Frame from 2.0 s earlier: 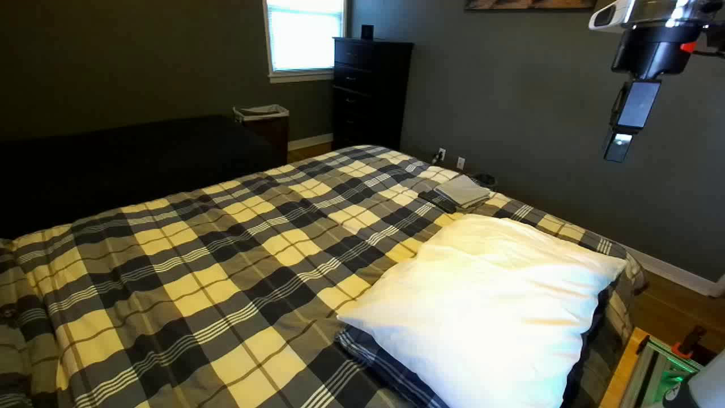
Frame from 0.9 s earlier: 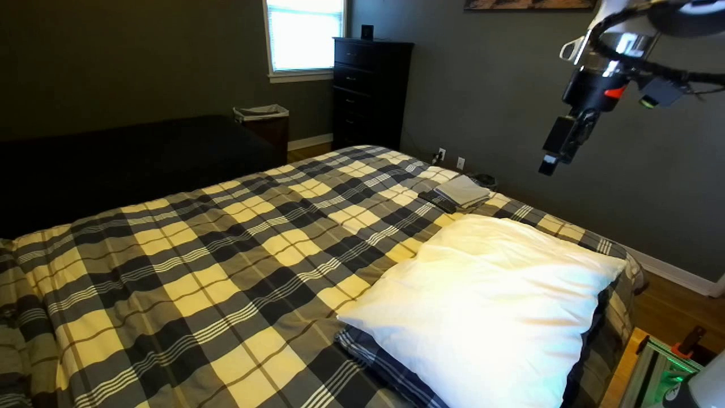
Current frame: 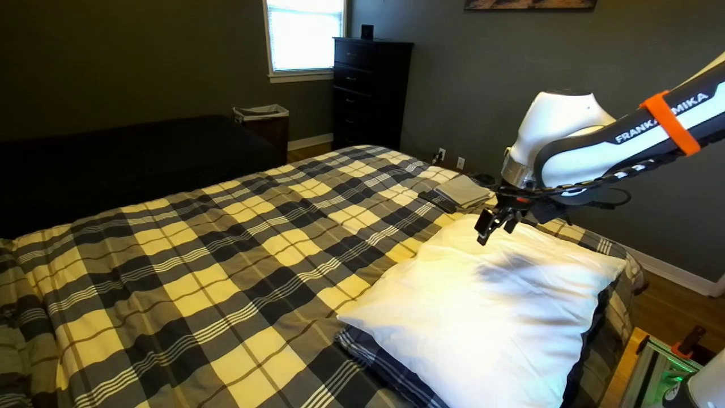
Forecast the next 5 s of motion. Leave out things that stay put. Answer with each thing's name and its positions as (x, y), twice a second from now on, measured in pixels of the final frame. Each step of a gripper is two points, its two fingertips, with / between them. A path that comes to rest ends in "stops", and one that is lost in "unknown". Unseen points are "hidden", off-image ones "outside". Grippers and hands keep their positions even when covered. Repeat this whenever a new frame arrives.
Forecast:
white pillow: (489, 308) (489, 308) (488, 309) (487, 308) (486, 307) (485, 293) (488, 260) (492, 240) (489, 241) (477, 244) (442, 227)
gripper: (506, 232)/(482, 243) (509, 250)/(484, 261) (499, 262)/(480, 269) (489, 263)/(485, 264) (492, 252)/(489, 253) (498, 225)/(496, 226) (503, 191)/(500, 191) (504, 172)/(501, 172) (503, 177)/(500, 177) (481, 174)/(478, 174) (455, 163)/(452, 163)

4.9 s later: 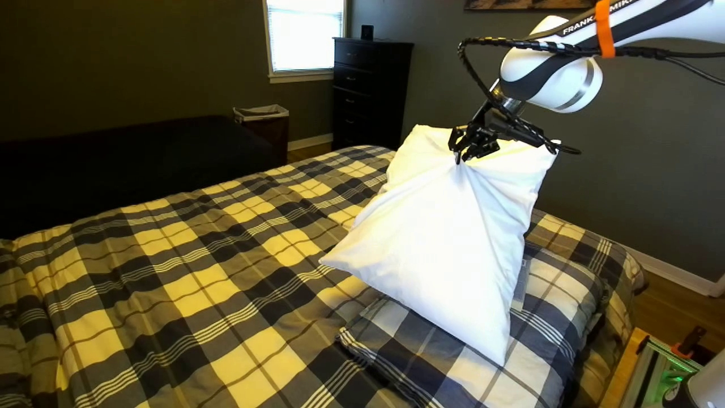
white pillow: (444, 230) (429, 206) (414, 207) (402, 210) (398, 213) (395, 225) (395, 238) stops
gripper: (458, 165)/(455, 164) (435, 153)/(433, 152) (414, 154)/(412, 152) (404, 162)/(401, 161) (401, 166)/(399, 165) (407, 173)/(404, 172) (428, 160)/(411, 155) (461, 163)/(435, 160) (491, 180)/(461, 183) (500, 198)/(470, 205) (500, 207)/(470, 215)

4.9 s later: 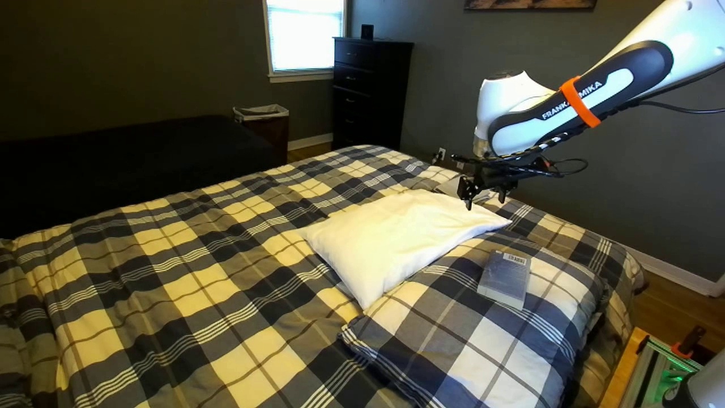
grey book with barcode: (504, 279) (504, 279) (504, 279) (506, 279) (513, 280) (525, 280) (535, 277) (541, 256) (547, 235) (553, 219) (559, 211)
gripper: (500, 201)/(470, 208) (502, 227)/(472, 238) (504, 255)/(476, 269) (502, 265)/(476, 281) (511, 267)/(488, 287) (518, 271)/(502, 288) (523, 265)/(516, 273) (529, 240)/(522, 248) (544, 205)/(536, 212) (544, 204)/(536, 211) (551, 193)/(543, 200)

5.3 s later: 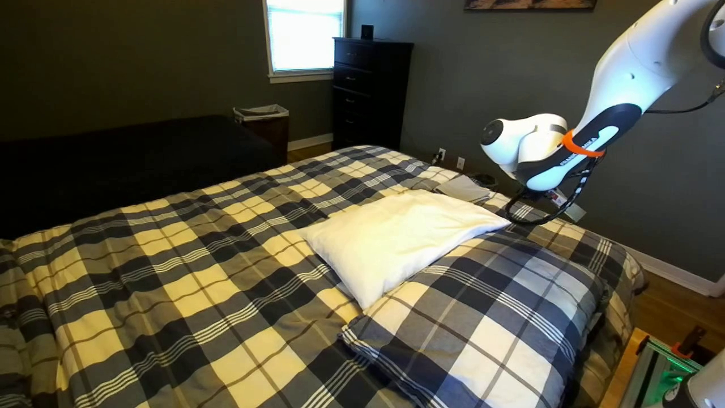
grey book with barcode: (563, 203) (559, 204) (564, 213) (568, 225) (565, 234) (556, 238) (547, 242) stops
gripper: (552, 188)/(545, 195) (550, 192)/(543, 198) (558, 199)/(552, 205) (562, 214)/(555, 218) (569, 222)/(561, 226) (566, 220)/(549, 226) (549, 196)/(523, 203) (504, 189)/(479, 192) (468, 197)/(443, 199) (444, 202)/(420, 203) (435, 207)/(412, 207)

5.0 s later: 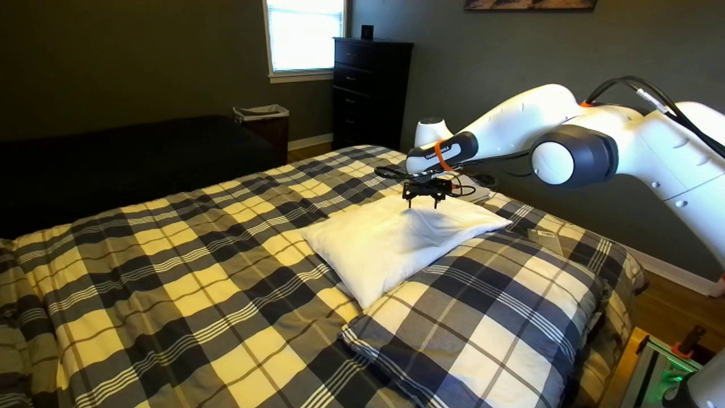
white pillow: (395, 238) (395, 239) (394, 240) (393, 240) (395, 239) (407, 229) (424, 221) (441, 214) (458, 207) (484, 217) (511, 228)
gripper: (435, 207)/(412, 207) (427, 213)/(404, 213) (423, 227)/(408, 227) (417, 224)/(415, 224) (421, 217)/(420, 217) (429, 196)/(428, 196) (438, 174)/(437, 174) (447, 164)/(446, 164) (465, 163)/(464, 163) (496, 171)/(495, 171) (519, 182)/(518, 182)

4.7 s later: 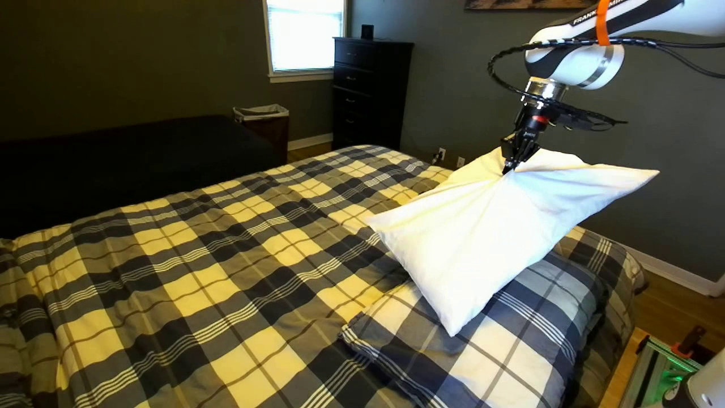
white pillow: (498, 224) (521, 230) (542, 236) (544, 239) (547, 241) (548, 246) (541, 258) (533, 270) (530, 275) stops
gripper: (508, 176)/(507, 175) (529, 187)/(528, 187) (548, 191)/(547, 191) (552, 193)/(552, 193) (560, 196)/(560, 196) (564, 197)/(565, 197) (555, 189)/(559, 195) (552, 178)/(552, 189) (555, 176)/(544, 185) (519, 192)/(498, 202) (485, 220)/(461, 236)

